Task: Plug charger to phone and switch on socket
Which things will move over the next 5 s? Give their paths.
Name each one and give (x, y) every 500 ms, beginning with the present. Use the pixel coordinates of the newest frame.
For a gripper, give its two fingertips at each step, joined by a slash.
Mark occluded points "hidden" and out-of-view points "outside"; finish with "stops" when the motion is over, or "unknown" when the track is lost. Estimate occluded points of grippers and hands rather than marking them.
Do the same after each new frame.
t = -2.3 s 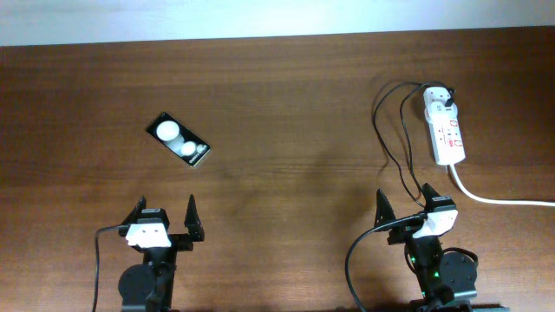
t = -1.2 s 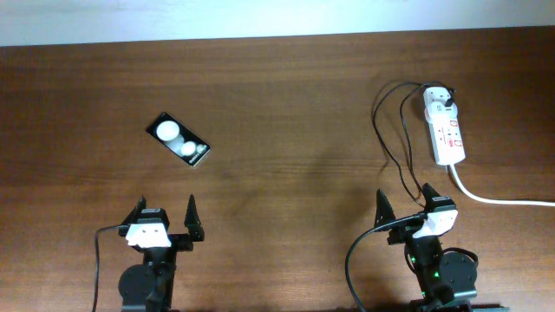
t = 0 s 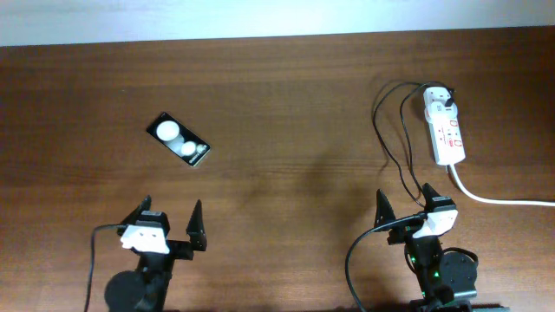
robot's left gripper: (152, 198)/(198, 201) (147, 185)/(195, 187) (177, 169)/(218, 174) (157, 152)/(200, 140) (157, 156)/(197, 138) (183, 152)/(218, 133) (167, 150)/(199, 128) (157, 132)/(188, 107) (167, 148)/(195, 124) stops

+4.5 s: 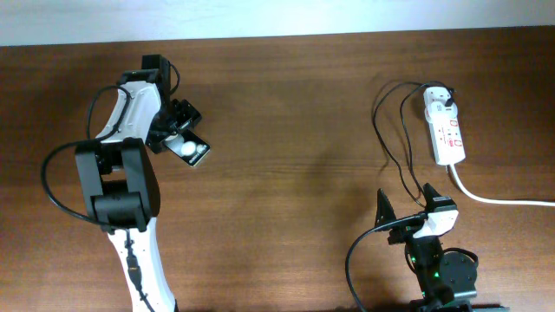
black smartphone: (178, 140) (178, 140) (178, 141) (184, 142) (194, 144) (194, 144) (193, 142) (192, 139) (154, 170) (194, 181) (236, 186)
robot's left gripper: (165, 148)/(193, 125) (165, 148)/(193, 125) (166, 149)/(192, 126) (171, 149)/(193, 133) (182, 152)/(217, 140) (181, 153)/(210, 138) (184, 150)/(208, 138) (179, 142)/(205, 129) (132, 172)/(168, 155) (160, 209)/(192, 194) (231, 194)/(249, 176)

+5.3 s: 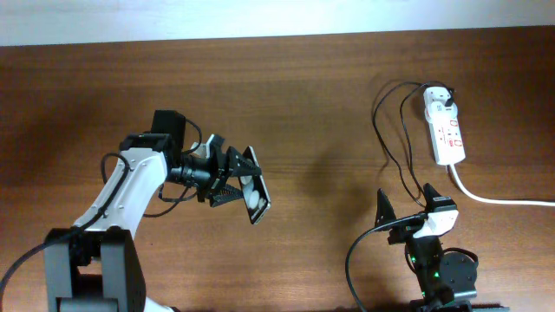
black smartphone: (254, 185) (257, 184) (257, 183) (257, 186) (256, 193) (257, 174) (257, 166) stops
robot's left gripper: (246, 193)/(259, 172) (249, 192)/(261, 170) (249, 192)/(261, 170) (249, 192)/(261, 171) (248, 203)/(261, 183) (250, 179)/(261, 160) (250, 175)/(260, 151) stops
robot's right gripper: (381, 190)/(424, 185) (381, 190)/(424, 185) (381, 190)/(424, 185) (381, 190)/(424, 185) (381, 190)/(424, 185) (347, 219)/(362, 207) (353, 210)/(374, 202) (258, 197)/(291, 186) (246, 181)/(275, 172) (249, 176)/(267, 171) (260, 173)/(263, 173)

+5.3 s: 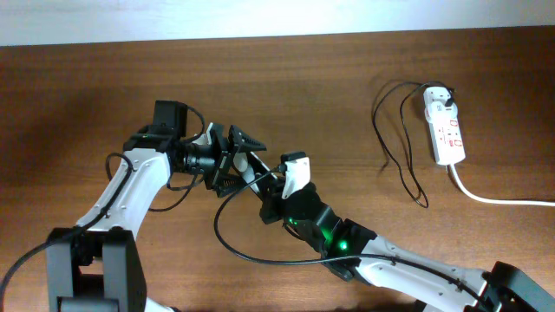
black smartphone: (255, 170) (257, 175) (247, 181) (246, 193) (246, 206) (245, 206) (232, 207) (243, 199) (244, 178) (253, 188) (260, 215)
robot's left gripper: (250, 181)/(265, 147) (176, 227)/(214, 216) (203, 234)/(218, 207) (213, 221)/(214, 188) (244, 205)/(250, 188) (246, 199)/(247, 197) (226, 197)/(227, 195) (247, 195)/(247, 194) (247, 164)/(248, 164) (246, 188)/(246, 187) (263, 230)/(263, 230)
robot's right gripper: (258, 176)/(258, 176) (276, 174)/(277, 175) (267, 180)/(267, 181) (262, 204)/(262, 204) (257, 215)/(257, 215) (258, 212)/(258, 213) (266, 209)/(267, 226) (298, 194)/(314, 203) stops

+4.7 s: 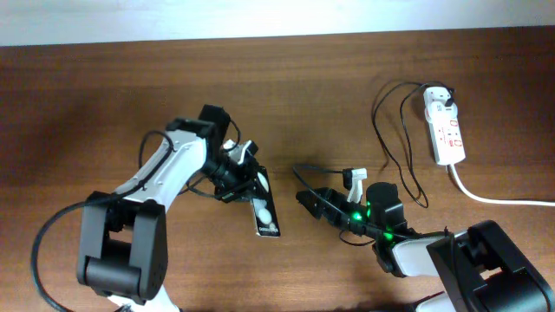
black smartphone: (263, 201) (258, 224) (264, 211) (264, 212) (264, 212) (264, 213) (264, 213) (264, 213) (264, 213) (264, 213) (264, 202)
black charger cable: (405, 136) (405, 136) (405, 136) (405, 136) (405, 136) (405, 136) (395, 145) (391, 153) (397, 156) stops
robot's left gripper: (266, 198)/(267, 198) (262, 221)/(262, 220) (269, 206)/(269, 205) stops
robot's right gripper: (298, 195)/(315, 204) (298, 195)/(315, 204) (299, 197)/(316, 208) (288, 166)/(309, 165) (344, 79)/(389, 88) (365, 90)/(391, 104) (340, 108)/(341, 108) (321, 99)/(358, 108) (340, 111)/(341, 111) (329, 135)/(340, 134) (334, 129)/(334, 129)

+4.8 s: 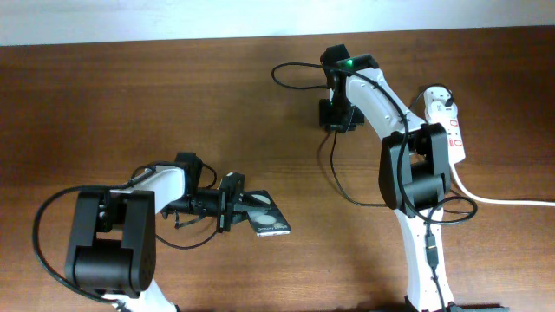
black smartphone: (264, 213) (264, 185) (264, 124) stops
black charger cable: (396, 158) (401, 156) (393, 166) (380, 175) stops
robot's left gripper: (269, 209)/(269, 209) (269, 181)/(269, 180) (270, 114)/(270, 113) (271, 119)/(270, 118) stops
robot's right gripper: (330, 129)/(338, 129) (341, 110)/(341, 111) (330, 155)/(330, 155) (279, 191)/(279, 191) stops

